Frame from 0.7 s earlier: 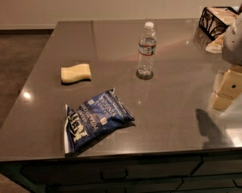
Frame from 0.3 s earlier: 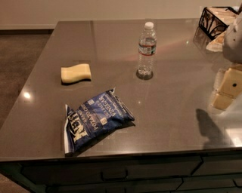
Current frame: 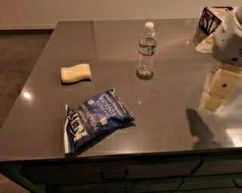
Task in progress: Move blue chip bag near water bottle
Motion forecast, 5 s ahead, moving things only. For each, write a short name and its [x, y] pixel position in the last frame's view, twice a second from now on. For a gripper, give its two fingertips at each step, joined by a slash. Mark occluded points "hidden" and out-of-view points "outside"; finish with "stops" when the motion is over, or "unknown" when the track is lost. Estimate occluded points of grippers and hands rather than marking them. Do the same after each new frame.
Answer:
blue chip bag: [96, 121] [96, 121] [96, 121] [96, 121] [96, 121] [92, 124] [94, 121] [103, 110] [118, 93] [129, 86] [136, 84]
robot gripper: [206, 110]/[197, 49] [180, 124]/[170, 61] [155, 135]/[147, 72] [134, 142]/[129, 82] [118, 147]/[116, 89] [111, 136]/[112, 102] [113, 119]/[113, 107] [122, 102]/[121, 98] [137, 86]/[135, 83] [145, 80]/[145, 77] [152, 78]/[151, 75]

